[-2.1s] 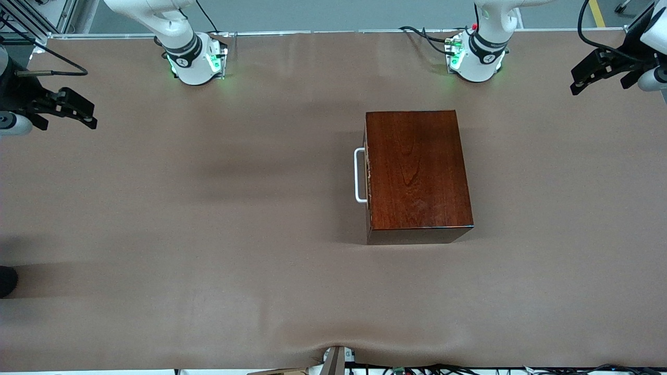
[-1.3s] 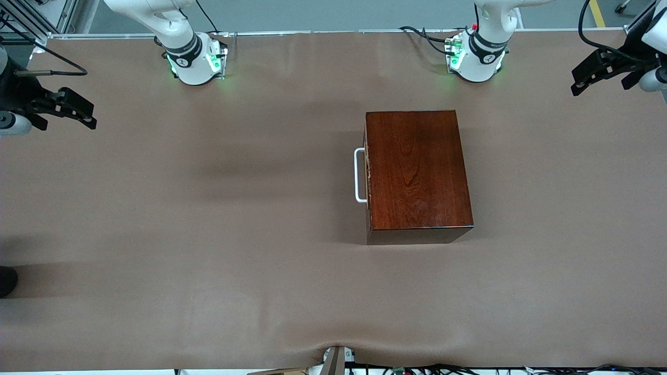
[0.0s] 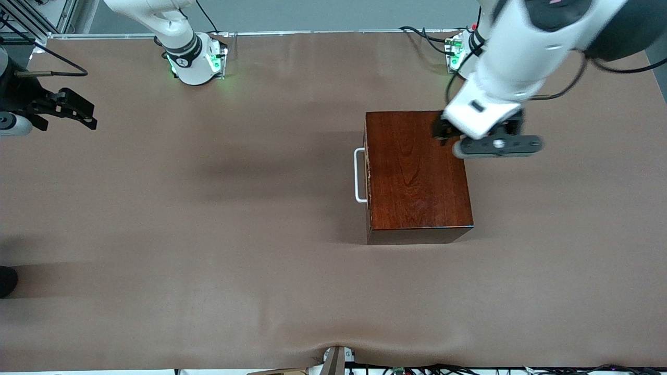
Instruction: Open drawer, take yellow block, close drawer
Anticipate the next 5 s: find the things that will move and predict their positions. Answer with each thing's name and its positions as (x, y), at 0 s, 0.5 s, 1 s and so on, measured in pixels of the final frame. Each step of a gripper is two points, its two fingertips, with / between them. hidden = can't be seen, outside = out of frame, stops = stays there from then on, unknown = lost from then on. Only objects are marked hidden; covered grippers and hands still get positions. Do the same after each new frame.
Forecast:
wooden drawer with white handle: (409, 175) (409, 175) (409, 175) (409, 175) (409, 175) (409, 175) (409, 175) (409, 175) (407, 175) (401, 175) (394, 175)
robot's left gripper: (445, 142)/(489, 140) (380, 151)/(419, 149) (345, 160)/(380, 155) (331, 172)/(362, 167) (326, 174)/(356, 170) (329, 174)/(356, 170) (333, 174)/(360, 170) (332, 176)/(359, 172) (329, 178)/(357, 173) (321, 178)/(348, 173) (313, 179)/(341, 173)
robot's right gripper: (49, 127)/(94, 126) (55, 133)/(99, 131) (55, 139)/(99, 138) (55, 139)/(99, 137) (53, 138)/(96, 138) (53, 138)/(96, 138) (52, 139)/(95, 138) (56, 146)/(98, 146) (70, 160)/(110, 158) (94, 163)/(135, 158) (106, 171)/(145, 164)

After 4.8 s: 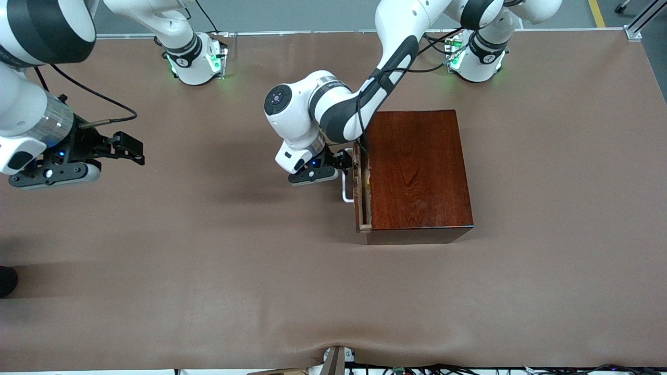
wooden drawer with white handle: (397, 175) (391, 175) (385, 175) (379, 176) (369, 176) (357, 176) stops
yellow block: (376, 179) (371, 179) (365, 180) (359, 180) (349, 180) (338, 180) stops
robot's left gripper: (317, 178)/(345, 173) (311, 180)/(339, 173) (304, 181)/(332, 174) (299, 182)/(327, 174) (289, 183)/(318, 175) (278, 181)/(307, 174) (281, 179)/(311, 170) (318, 186)/(353, 173) (413, 202)/(451, 186) (502, 184)/(547, 174) (539, 141)/(586, 136)
robot's right gripper: (101, 167)/(141, 161) (109, 174)/(148, 164) (131, 183)/(165, 163) (144, 192)/(174, 162) (165, 197)/(190, 164) (168, 202)/(190, 169) (167, 204)/(188, 170) (166, 206)/(185, 171) (203, 208)/(217, 173) (254, 201)/(260, 166) (316, 193)/(315, 161)

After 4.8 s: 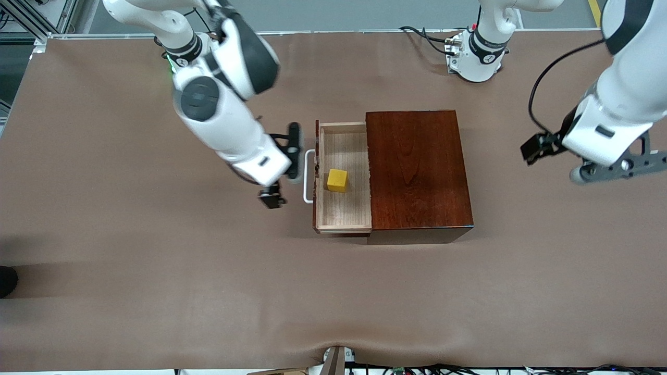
yellow block: (338, 180) (338, 180) (338, 180) (338, 180) (338, 180) (338, 180) (338, 181) (342, 179) (343, 169) (302, 169) (219, 198)
robot's left gripper: (530, 161)/(576, 153) (550, 127)/(597, 123) (558, 119)/(606, 116) (551, 118)/(598, 117) (544, 119)/(590, 118) (543, 117)/(589, 117) (544, 117)/(589, 116) (544, 116)/(589, 116) (546, 116)/(591, 116) (547, 113)/(592, 112) (549, 110)/(595, 109)
robot's right gripper: (283, 201)/(284, 168) (344, 179)/(343, 149) (349, 184)/(351, 155) (344, 187)/(350, 159) (342, 189)/(348, 161) (339, 192)/(345, 165) (336, 196)/(341, 174) (343, 192)/(344, 176) (346, 176)/(347, 159) (307, 184)/(312, 166) (217, 217)/(230, 200)

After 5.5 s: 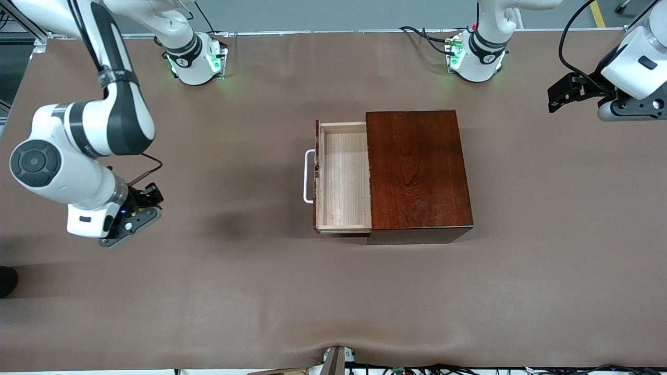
yellow block: (135, 209) (138, 209) (145, 221) (152, 232) (157, 237) stops
robot's left gripper: (551, 109)/(597, 108) (554, 105)/(600, 104) (554, 104)/(600, 103) (543, 102)/(590, 101) (501, 102)/(546, 97) (423, 109)/(463, 98) (337, 124)/(370, 108) (289, 152)/(316, 135) (273, 171)/(295, 154) (275, 179)/(294, 161) (283, 182)/(298, 162)
robot's right gripper: (139, 220)/(157, 208) (129, 211)/(148, 209) (130, 225)/(147, 228) (145, 235)/(160, 237) (151, 238)/(167, 240) (141, 239)/(168, 242) (115, 216)/(145, 220) (71, 173)/(107, 175) (48, 142)/(88, 142) (49, 123)/(90, 123) (59, 112)/(99, 114)

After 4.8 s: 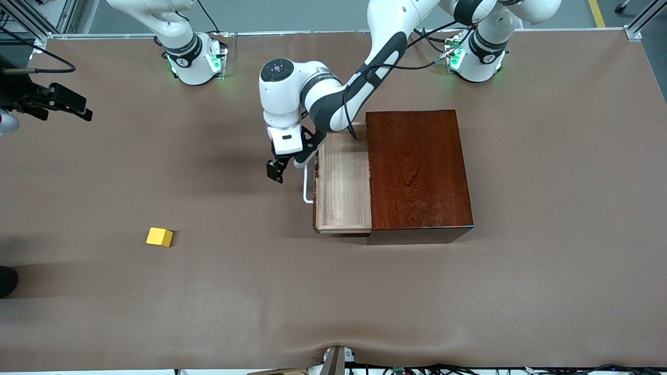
wooden drawer with white handle: (357, 176) (359, 176) (365, 176) (383, 176) (399, 175) (406, 175) stops
robot's left gripper: (279, 181)/(296, 161) (286, 184)/(302, 163) (294, 185)/(309, 163) (309, 186)/(323, 163) (329, 191)/(342, 166) (337, 190)/(350, 165) (338, 189)/(351, 163) (331, 184)/(346, 158) (352, 182)/(374, 155) (427, 171)/(457, 144) (487, 151)/(525, 129)
robot's right gripper: (49, 116)/(90, 117) (58, 112)/(98, 115) (41, 124)/(83, 127) (35, 130)/(77, 133) (37, 132)/(79, 135) (38, 135)/(79, 140) (43, 135)/(84, 139) stops

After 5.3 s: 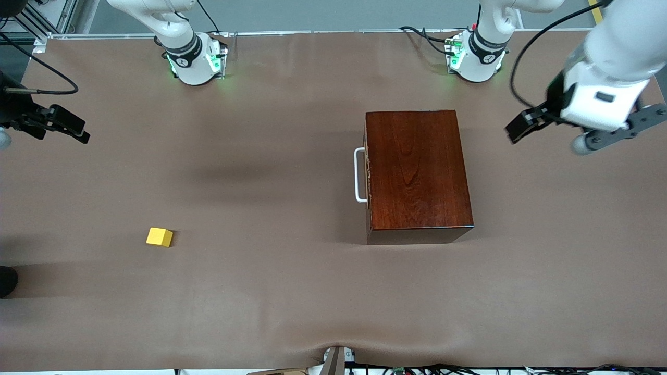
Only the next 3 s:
robot's left gripper: (514, 139)/(554, 122) (552, 114)/(597, 103) (568, 109)/(614, 102) (558, 106)/(604, 101) (556, 106)/(603, 101) (557, 104)/(604, 98) (561, 106)/(609, 101)

